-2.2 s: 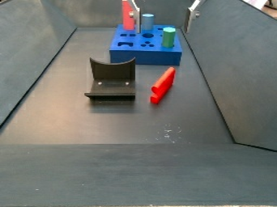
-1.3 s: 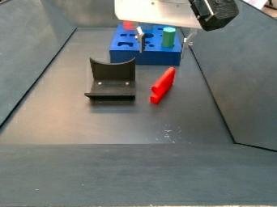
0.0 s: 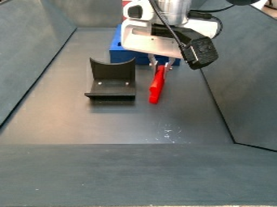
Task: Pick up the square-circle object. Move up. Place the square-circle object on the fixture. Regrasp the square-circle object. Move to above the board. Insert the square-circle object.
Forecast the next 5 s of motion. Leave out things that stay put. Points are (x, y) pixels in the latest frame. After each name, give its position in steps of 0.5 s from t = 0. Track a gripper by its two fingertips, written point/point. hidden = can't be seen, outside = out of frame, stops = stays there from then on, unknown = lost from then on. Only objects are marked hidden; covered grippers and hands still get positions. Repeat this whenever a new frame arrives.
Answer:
red square-circle peg: (157, 84) (155, 83) (154, 80) (154, 70) (151, 57) (143, 48) (136, 40) (126, 36) (113, 34) (109, 32) (111, 29)
gripper: (153, 75)/(166, 78) (151, 74)/(164, 77) (149, 74)/(162, 77) (150, 60)/(164, 63) (150, 44)/(165, 47) (152, 22)/(168, 25) (135, 24)/(152, 26) (118, 25)/(135, 28) (105, 26)/(122, 28) (100, 21)/(117, 23) (103, 19)/(119, 20)

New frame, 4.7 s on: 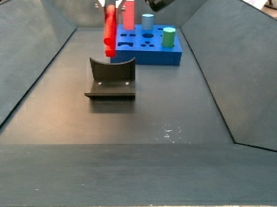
red square-circle peg: (110, 31) (112, 29) (114, 44) (113, 60) (113, 69) (113, 71) stops
gripper: (102, 20)/(119, 21) (103, 18)/(119, 19) (105, 33)/(121, 33) (104, 57)/(118, 56) (103, 58)/(117, 58) (92, 51)/(125, 52) (86, 27)/(123, 27) (87, 8)/(124, 7) (90, 6)/(126, 4) (91, 9)/(127, 5) (90, 9)/(127, 6)

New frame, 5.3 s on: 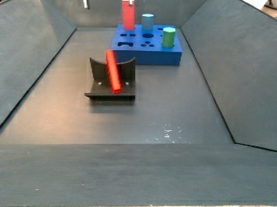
red square-circle peg: (113, 71) (113, 71) (113, 71) (113, 71) (113, 71) (113, 71) (113, 57) (111, 32) (109, 6) hidden hidden
gripper: (91, 8)/(128, 6) (90, 6)/(129, 4) (90, 6)/(129, 2) (95, 28)/(131, 24) (98, 53)/(131, 50) (99, 69)/(130, 67) (107, 60)/(121, 59) (104, 28)/(120, 27) outside outside outside

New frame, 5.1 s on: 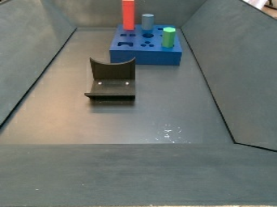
red square-circle peg: hidden hidden hidden hidden hidden hidden (149, 0) (149, 1) (150, 1) (154, 3) (162, 7)
gripper: outside outside outside outside outside outside outside outside outside outside (170, 2)/(171, 5)

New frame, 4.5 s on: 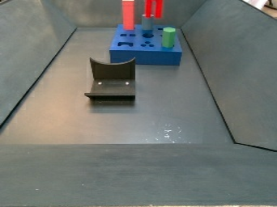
red square-circle peg: (154, 3) (162, 7) (167, 10) (166, 11) (165, 12) (165, 14) (166, 15) (167, 14) (167, 14) (167, 16) (166, 20)
gripper: outside (170, 2)/(171, 5) (169, 6)/(170, 9) (169, 8)/(170, 11) (166, 8)/(167, 12) (167, 9)/(168, 12) (167, 10)/(169, 13) (169, 9)/(170, 12) (169, 9)/(170, 12) (169, 9)/(170, 12) (167, 16)/(169, 19)

